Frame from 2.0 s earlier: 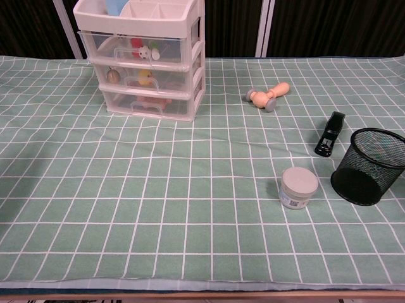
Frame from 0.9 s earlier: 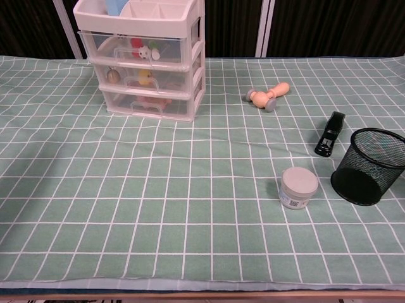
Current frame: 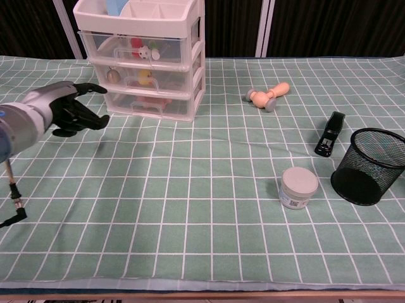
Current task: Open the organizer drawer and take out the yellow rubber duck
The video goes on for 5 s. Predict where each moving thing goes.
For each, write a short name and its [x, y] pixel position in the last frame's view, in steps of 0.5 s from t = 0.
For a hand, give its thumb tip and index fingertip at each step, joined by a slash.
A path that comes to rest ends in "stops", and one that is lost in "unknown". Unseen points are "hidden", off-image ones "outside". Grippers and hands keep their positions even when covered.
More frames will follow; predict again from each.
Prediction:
yellow rubber duck: [146, 77] [146, 77] [146, 77] [146, 77] [148, 79] [148, 84] [145, 89] [145, 90] [145, 91] [144, 94] [140, 101]
clear plastic drawer: [148, 72] [148, 72] [148, 72] [148, 72] [150, 73] [149, 77] [147, 83] [147, 85] [147, 85] [146, 88] [143, 92]
metal bell with red loop: [113, 76] [113, 76] [113, 76] [113, 76] [114, 79] [112, 84] [109, 88] [109, 88] hidden hidden hidden
yellow candy packet: hidden hidden hidden hidden hidden [180, 71] [180, 75] [180, 76] [180, 76] [179, 80] [178, 83]
five-fingered robot hand: [107, 117]/[106, 92] [142, 110]/[139, 90] [153, 107]/[149, 90] [158, 103]/[154, 89] [160, 104]/[160, 92] [158, 107]/[161, 98] [149, 114]/[157, 102] [144, 118]/[154, 102] [147, 92]/[159, 73] [139, 104]/[150, 95] [136, 105]/[146, 99]

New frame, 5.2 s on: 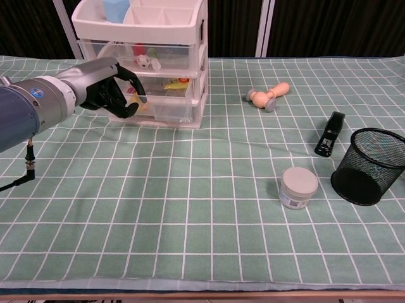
yellow rubber duck: [139, 103] [136, 108] [132, 116] [129, 120] [128, 120] [128, 120] [128, 120] [128, 120] [128, 120] [130, 123] [137, 117]
clear plastic drawer: [142, 94] [139, 98] [135, 104] [132, 108] [131, 109] stops
yellow candy packet: [177, 84] [175, 88] [173, 94] [170, 98] stops
five-fingered robot hand: [135, 105]/[144, 101] [133, 108]/[143, 105] [127, 116]/[137, 113] [121, 119]/[131, 114] [131, 119]/[143, 93] [135, 95]/[160, 71] [126, 110]/[160, 96] [124, 113]/[161, 106] [115, 118]/[151, 113] [118, 122]/[149, 119] [126, 117]/[147, 114]

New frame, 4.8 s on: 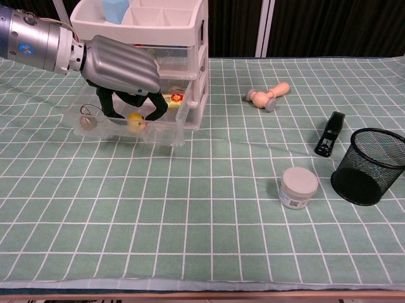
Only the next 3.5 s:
yellow rubber duck: [136, 122] [140, 105] [158, 90] [144, 153] [130, 211] [131, 216] [129, 222] [129, 222]
five-fingered robot hand: [125, 122]/[146, 120] [128, 107]/[150, 103] [146, 92]/[168, 86] [130, 153]/[156, 150] [118, 211]/[142, 210] [117, 212]/[144, 209] [96, 197]/[138, 178] [59, 159]/[110, 102]

